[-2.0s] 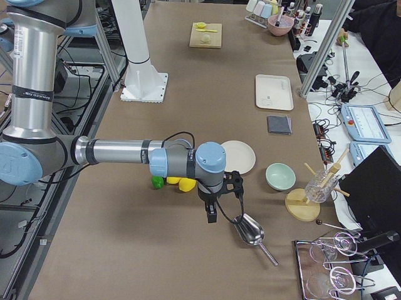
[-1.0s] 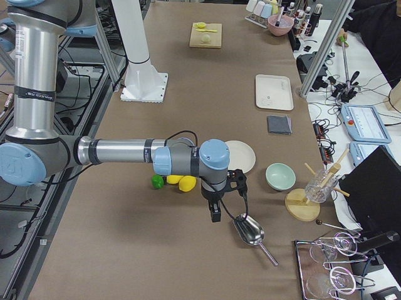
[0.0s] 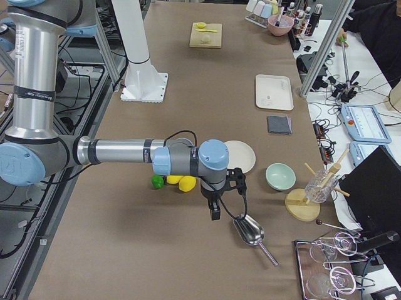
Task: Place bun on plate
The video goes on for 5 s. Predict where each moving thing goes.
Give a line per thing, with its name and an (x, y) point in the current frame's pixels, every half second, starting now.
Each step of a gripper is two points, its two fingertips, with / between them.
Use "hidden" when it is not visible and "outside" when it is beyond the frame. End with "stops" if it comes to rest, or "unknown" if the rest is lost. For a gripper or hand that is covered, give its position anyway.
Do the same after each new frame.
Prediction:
round cream plate: (237, 157) (237, 157) (237, 157) (237, 157) (237, 157) (237, 157) (237, 157) (236, 157) (236, 157) (232, 144) (228, 128)
robot's right gripper: (210, 194)/(214, 216) (209, 192)/(214, 214) (209, 187)/(214, 209) (210, 175)/(215, 196) (218, 154)/(221, 173) (227, 155)/(228, 170) (228, 164)/(228, 177) (229, 169)/(229, 181) (229, 168)/(229, 179) (227, 172)/(227, 176) (229, 162)/(229, 163)

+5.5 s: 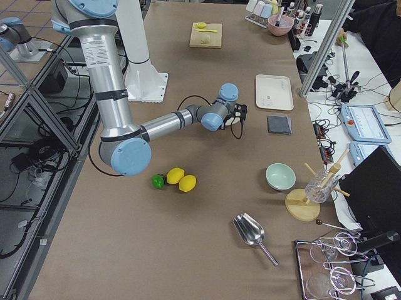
round cream plate: (224, 113) (219, 102) (213, 91) (209, 82) stops
small pale bun: (206, 39) (206, 39) (206, 39) (206, 39) (206, 39) (206, 39) (206, 39) (206, 39) (207, 42) (211, 50) (214, 58)
robot's left gripper: outside outside/(225, 0) outside/(225, 1) (232, 5)/(229, 10) (226, 20)/(225, 25) (215, 29)/(215, 34) (209, 31)/(209, 37) (206, 35)/(206, 40) (206, 37)/(206, 40) (209, 39)/(209, 42) (217, 53)/(217, 55)
robot's right gripper: (222, 123)/(222, 124) (208, 95)/(208, 95) (206, 90)/(206, 92) (217, 89)/(213, 101) (226, 108)/(223, 123) (226, 116)/(225, 131) (226, 116)/(224, 131) (226, 116)/(224, 131) (225, 116)/(223, 130) (225, 115)/(223, 130) (228, 118)/(226, 133)

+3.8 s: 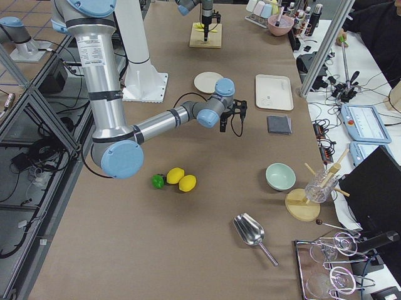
small pale bun: (206, 39) (209, 47) (213, 55) (215, 63) (212, 73) (209, 81) stops
robot's left gripper: (206, 37)/(206, 40) (207, 38)/(207, 40) (216, 47)/(216, 49) (215, 66)/(215, 69) (210, 77)/(210, 81) (208, 79)/(208, 84) (209, 79)/(209, 85) (220, 62)/(219, 68) (236, 27)/(234, 35) outside/(237, 5) outside
robot's right gripper: (225, 116)/(224, 130) (225, 115)/(223, 130) (227, 117)/(225, 132) (229, 120)/(226, 135) (230, 122)/(227, 137) (230, 123)/(227, 138) (230, 123)/(227, 138) (233, 124)/(231, 140) (234, 147)/(235, 164) (231, 167)/(234, 186) (230, 168)/(234, 188)

